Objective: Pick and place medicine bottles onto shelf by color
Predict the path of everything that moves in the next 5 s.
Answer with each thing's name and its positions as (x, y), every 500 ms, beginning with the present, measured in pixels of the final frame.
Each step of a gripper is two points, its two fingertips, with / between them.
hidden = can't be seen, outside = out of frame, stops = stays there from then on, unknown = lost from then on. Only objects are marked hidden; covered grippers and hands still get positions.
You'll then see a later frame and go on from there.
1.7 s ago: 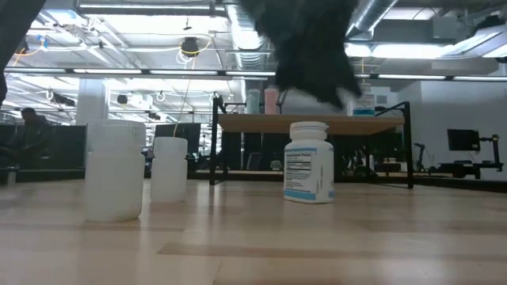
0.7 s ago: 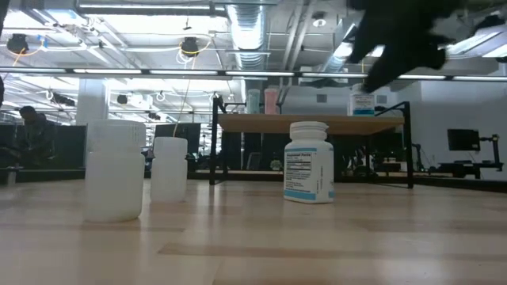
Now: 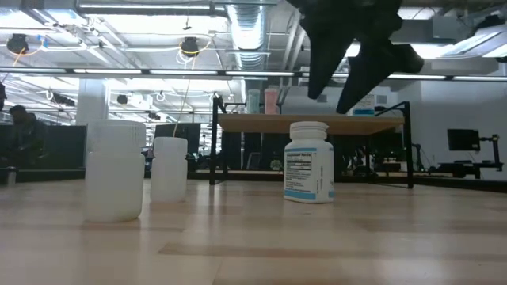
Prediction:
white supplement bottle with blue label: (309, 163) (309, 163) (309, 163) (309, 163) (303, 162) (289, 161) (285, 161) (283, 161) (285, 156) (304, 135) (323, 114)
robot's right gripper: (314, 100)/(342, 114) (309, 102)/(334, 116) (316, 100)/(339, 116) (313, 96)/(346, 121) (299, 132)/(336, 150) (278, 150)/(316, 165) (270, 144)/(302, 159) (269, 141)/(295, 155) (279, 129)/(293, 138) (321, 29)/(326, 40) (332, 46)/(334, 50)

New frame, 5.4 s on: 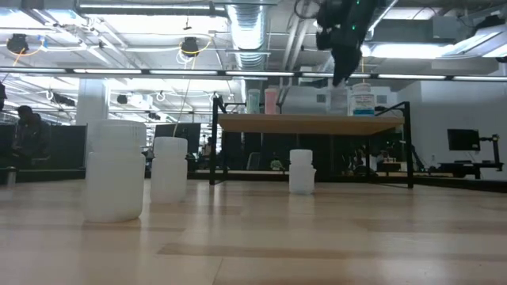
white supplement bottle with blue label: (338, 97) (337, 99) (337, 101) (336, 103) (336, 103) (336, 103) (336, 103) (336, 103) (336, 103) (342, 102) (348, 102)
robot's left gripper: outside outside outside outside (244, 12)/(247, 5) (245, 30)/(248, 23) (210, 33)/(209, 22) (215, 31)/(213, 21) stops
robot's right gripper: (332, 85)/(334, 88) (333, 97)/(334, 100) (333, 95)/(334, 99) (328, 54)/(331, 62) outside/(355, 10) outside (333, 47)/(338, 55) (300, 79)/(306, 80) (310, 103)/(312, 102) (328, 106)/(330, 104) (336, 105)/(337, 104)

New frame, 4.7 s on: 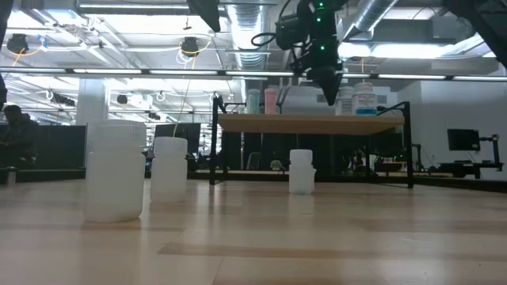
white supplement bottle with blue label: (346, 102) (349, 102) (350, 102) (350, 102) (350, 102) (352, 102) (356, 102) stops
robot's left gripper: (217, 31)/(215, 20) (216, 31)/(215, 20) (216, 31)/(215, 20) (216, 31)/(215, 20) (216, 31)/(215, 21) (218, 30)/(217, 20) (218, 30)/(216, 20) (216, 31)/(215, 20) (202, 24)/(199, 9) outside outside
robot's right gripper: (334, 105)/(335, 104) (336, 105)/(337, 104) (337, 105)/(338, 104) (346, 61)/(346, 61) (330, 85)/(330, 85) (343, 100)/(343, 100) (349, 98)/(349, 98) (345, 31)/(344, 32) outside/(389, 6) (357, 44)/(349, 76) (318, 124)/(325, 137)

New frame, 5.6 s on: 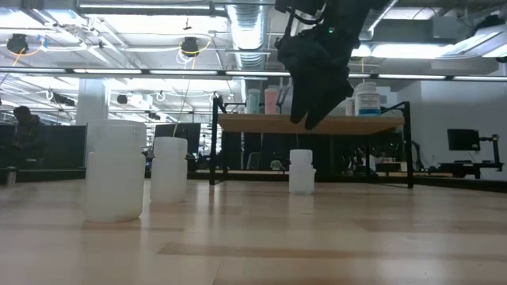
small plain white bottle: (302, 172) (302, 172) (302, 172) (304, 172) (307, 165) (294, 86) (303, 81) (307, 103) (307, 109) stops
robot's right gripper: (293, 122)/(308, 128) (298, 145)/(317, 148) (293, 161)/(311, 163) (295, 165)/(312, 166) (307, 158)/(313, 159) (294, 70)/(297, 75) (305, 79)/(309, 81) (305, 100)/(310, 101) (305, 104)/(310, 106) (305, 103)/(312, 107) (299, 81)/(308, 86)

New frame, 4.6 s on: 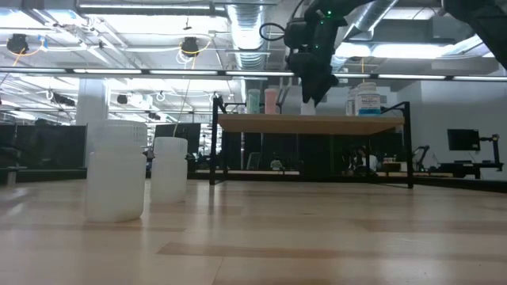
small plain white bottle: (170, 169) (170, 169) (170, 169) (170, 169) (170, 169) (170, 169) (170, 169) (220, 171) (231, 171) stops
small plain white bottle: (116, 171) (116, 171) (116, 171) (116, 171) (116, 171) (116, 171) (116, 171) (116, 171) (116, 171) (124, 171) (133, 171)
robot's left gripper: outside outside outside (120, 16)/outside (118, 130)/(104, 120) (137, 163)/(130, 159) (145, 182)/(142, 181) (193, 177)/(192, 175) (182, 170)/(181, 168) (57, 134)/(48, 128) (61, 181)/(60, 181)
robot's right gripper: (305, 103)/(313, 107) (301, 69)/(310, 75) outside outside outside outside outside outside outside outside outside

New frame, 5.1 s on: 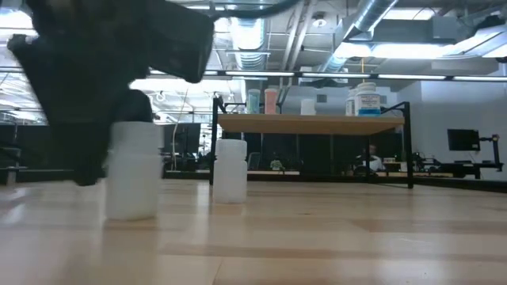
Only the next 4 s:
small plain white bottle: (231, 171) (231, 171) (231, 171) (231, 171) (231, 171) (231, 171) (255, 171) (280, 172) (280, 172)
small plain white bottle: (135, 171) (194, 172) (253, 173) (300, 173) stops
robot's left gripper: (82, 182)/(82, 182) (145, 217)/(145, 217) (223, 195)/(223, 195) (272, 177)/(272, 177) (185, 152)/(185, 152) (183, 191)/(183, 191) (238, 181)/(238, 181) (245, 162)/(245, 162) (180, 72)/(180, 72)

